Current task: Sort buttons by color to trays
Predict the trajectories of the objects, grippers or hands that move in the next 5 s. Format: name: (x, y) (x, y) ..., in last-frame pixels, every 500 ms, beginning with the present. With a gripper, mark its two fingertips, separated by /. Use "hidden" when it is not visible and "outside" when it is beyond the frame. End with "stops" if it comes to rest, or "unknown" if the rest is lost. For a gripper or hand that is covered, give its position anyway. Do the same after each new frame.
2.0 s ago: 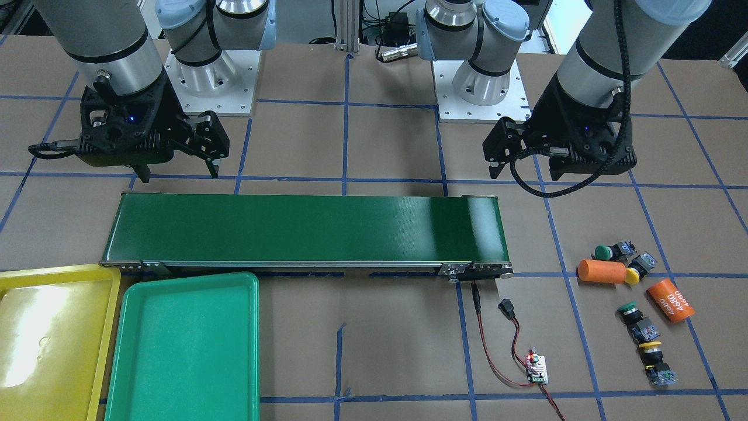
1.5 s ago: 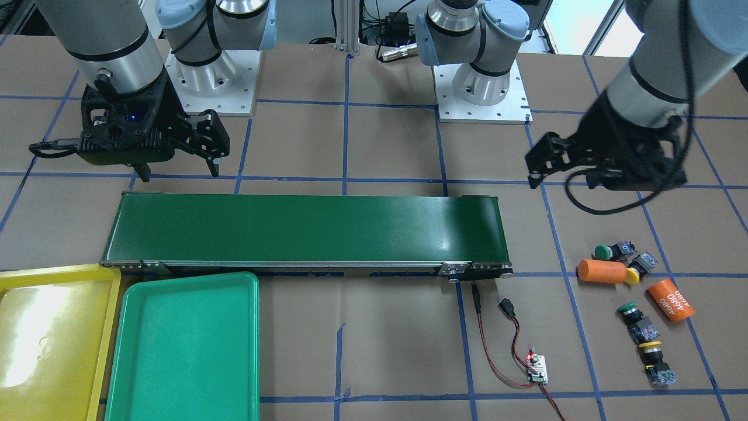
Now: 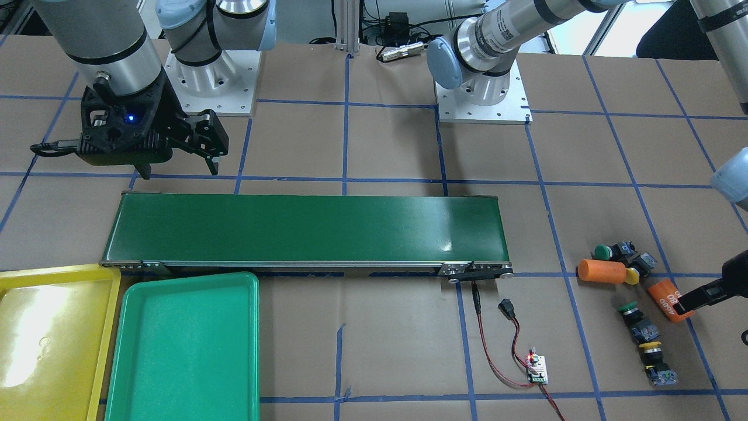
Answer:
orange cylinder with white print: (671, 301) (671, 301) (670, 299) (656, 292) (608, 275) (560, 257) (517, 240) (479, 224) (460, 219) (451, 219) (442, 219)
robot's left gripper: (709, 299)/(676, 310) (692, 301)/(663, 311) (679, 302)/(658, 309) (679, 298)/(662, 304) (676, 287)/(660, 296) (593, 256)/(580, 272) (499, 236)/(490, 256) (475, 218)/(466, 238) (477, 201)/(462, 234) (526, 208)/(503, 241) (609, 231)/(575, 250)

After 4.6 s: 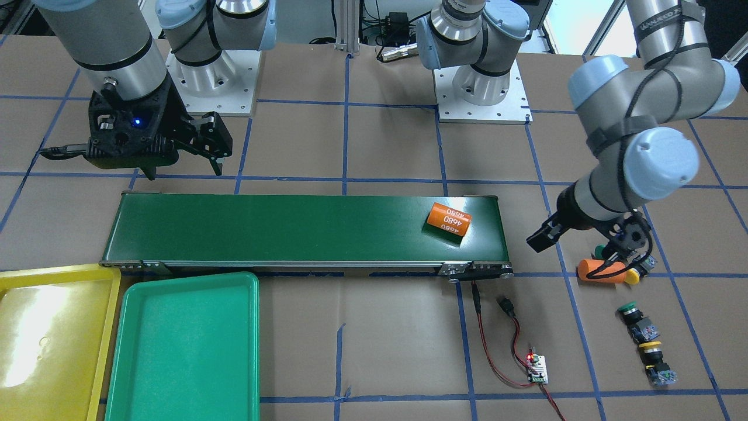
orange cylinder with white print: (449, 219) (440, 219) (430, 220) (421, 220) (412, 220) (404, 220) (395, 220) (386, 220) (377, 220) (368, 220) (360, 220)
plain orange cylinder: (602, 271) (602, 271) (602, 271) (602, 271) (602, 271) (602, 271) (602, 271) (601, 272) (599, 274) (562, 262) (518, 246)
robot's left gripper: (555, 212)/(528, 242) (618, 241)/(585, 261) (630, 257)/(604, 282) (637, 245)/(624, 277) (621, 252)/(621, 291) (595, 248)/(596, 287) (594, 247)/(595, 284) (593, 259)/(594, 286) (589, 269)/(591, 289) (575, 256)/(578, 276) (506, 235)/(508, 256)

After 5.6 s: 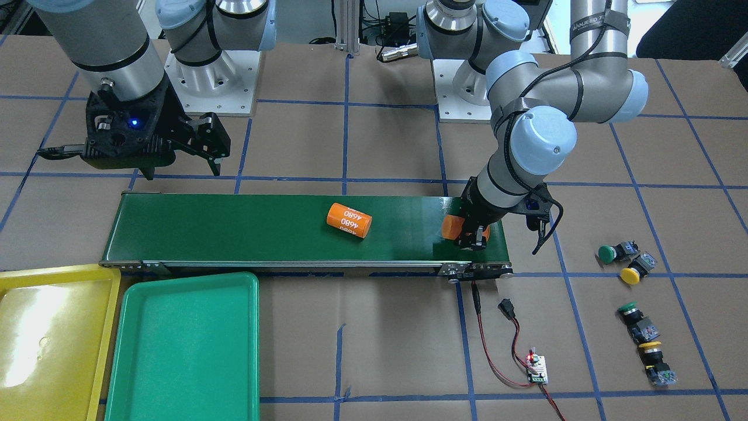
orange cylinder with white print: (349, 220) (339, 220) (328, 220) (318, 220) (308, 219) (298, 219) (288, 219) (280, 219) (273, 219) (261, 219) (248, 219)
plain orange cylinder: (465, 228) (454, 227) (443, 226) (432, 225) (423, 225) (413, 224) (403, 223) (396, 223) (388, 223) (376, 223) (363, 223)
green push button: (638, 323) (638, 323) (638, 323) (638, 323) (638, 323) (638, 323) (638, 323) (638, 323) (638, 323) (625, 302) (608, 277)
robot's left gripper: (457, 221)/(456, 242) (455, 219)/(454, 245) (466, 213)/(462, 252) (543, 222)/(535, 259) (597, 237)/(584, 270) (647, 268)/(624, 293) (672, 305)/(638, 318) (661, 320)/(627, 331) (641, 326)/(623, 333) (632, 313)/(619, 320) (610, 282)/(601, 294)

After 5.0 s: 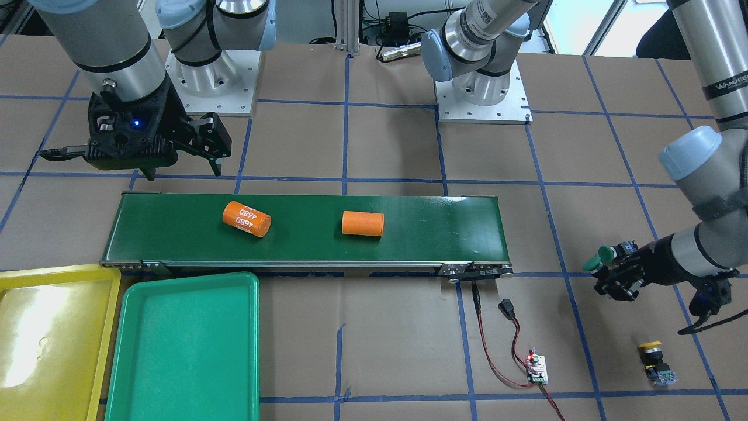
orange cylinder with white print: (247, 219) (236, 218) (226, 218) (216, 218) (206, 218) (197, 218) (188, 217) (178, 216) (169, 216) (159, 215) (148, 215)
plain orange cylinder: (362, 223) (352, 223) (343, 223) (333, 223) (323, 223) (314, 223) (305, 223) (295, 223) (286, 223) (277, 223) (266, 223)
green push button: (607, 275) (559, 256) (512, 238) (475, 225) (465, 228) (454, 230) (445, 230) (436, 229) (427, 229) (418, 229) (408, 229)
robot's left gripper: (606, 278)/(598, 290) (564, 250)/(559, 266) (508, 230)/(506, 247) (478, 219)/(477, 237) (490, 209)/(487, 247) (554, 209)/(544, 243) (651, 256)/(631, 284) (698, 315)/(665, 332) (681, 345)/(643, 356) (676, 360)/(639, 369) (656, 363)/(639, 368)
robot's right gripper: (216, 171)/(155, 176) (215, 171)/(154, 175) (214, 171)/(154, 176) (214, 171)/(154, 175) (213, 171)/(153, 175) (211, 170)/(149, 174) (212, 169)/(150, 173) (207, 173)/(146, 177) (200, 171)/(138, 173) (185, 161)/(120, 160) (175, 174)/(108, 171)

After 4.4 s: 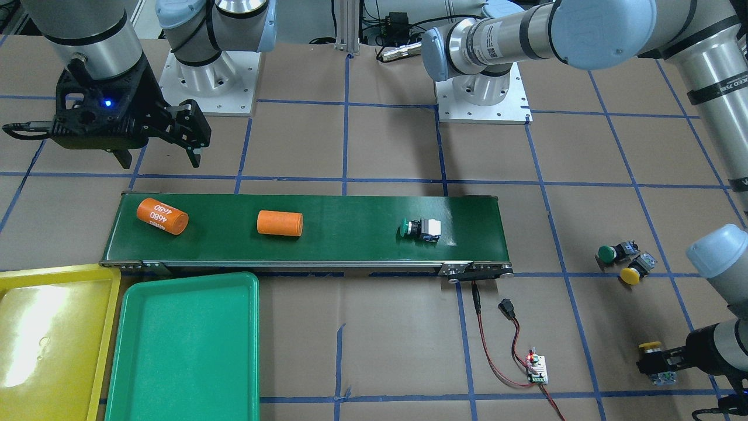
orange cylinder with white print: (162, 215) (151, 215) (141, 215) (131, 214) (122, 213) (108, 211) (93, 209) (78, 206) (81, 199) (84, 191) (84, 193)
plain orange cylinder: (279, 223) (269, 223) (259, 223) (249, 223) (239, 222) (229, 222) (220, 222) (210, 222) (200, 222) (191, 222) (180, 222)
green push button: (421, 229) (410, 229) (401, 229) (391, 229) (381, 229) (372, 229) (363, 229) (354, 229) (344, 229) (335, 229) (324, 229)
yellow push button: (657, 364) (654, 364) (634, 342) (603, 308) (572, 274) (540, 252) (507, 237) (474, 221) (465, 221) (459, 223) (450, 223)
robot's left gripper: (678, 358)/(640, 368) (663, 362)/(637, 368) (657, 358)/(641, 364) (634, 320)/(624, 334) (581, 269)/(574, 286) (519, 244)/(513, 263) (478, 221)/(475, 239) (472, 215)/(469, 233) (496, 207)/(489, 247) (572, 221)/(560, 257) (614, 226)/(602, 260)
robot's right gripper: (191, 162)/(128, 163) (177, 167)/(111, 165) (182, 181)/(119, 177) (186, 178)/(126, 172) (187, 175)/(126, 170) (200, 176)/(141, 173) (217, 174)/(162, 176) (222, 169)/(169, 177) (230, 172)/(183, 187) (229, 184)/(191, 207) (223, 190)/(196, 216)

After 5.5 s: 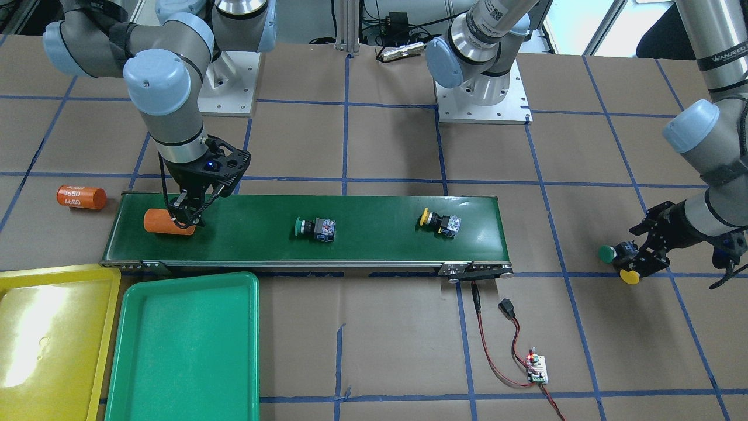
orange cylinder with white print: (82, 198) (81, 198) (81, 199) (81, 199) (81, 199) (81, 199) (81, 197) (81, 190) (82, 182) hidden hidden
plain orange cylinder: (169, 222) (158, 222) (147, 221) (135, 221) (126, 221) (117, 221) (105, 223) (83, 230) (60, 238) (49, 241) (48, 242)
green push button: (314, 229) (304, 229) (293, 229) (281, 229) (272, 230) (264, 230) (252, 238) (227, 265) (202, 292) (199, 319) (208, 333)
yellow push button: (441, 222) (430, 222) (419, 222) (408, 222) (400, 222) (392, 222) (384, 222) (373, 222) (363, 222) (353, 222) (348, 222)
green push button: (618, 251) (618, 248) (617, 245) (613, 243) (612, 241) (612, 239) (598, 236) (544, 232) (491, 229) (453, 227) (439, 227)
robot's left gripper: (631, 237)/(623, 269) (626, 241)/(619, 273) (624, 237)/(616, 268) (624, 229)/(614, 262) (623, 220)/(611, 253) (619, 224)/(609, 250) (615, 238)/(612, 249) (575, 227)/(573, 240) (497, 220)/(496, 235) (452, 224)/(452, 238) (453, 211)/(455, 246)
robot's right gripper: (219, 195)/(203, 227) (222, 195)/(211, 231) (229, 200)/(220, 237) (232, 201)/(223, 237) (249, 209)/(241, 245) (260, 213)/(252, 248) (257, 221)/(251, 242) (239, 238)/(233, 257) (196, 286)/(188, 307) (200, 288)/(188, 327) (182, 245)/(167, 290)

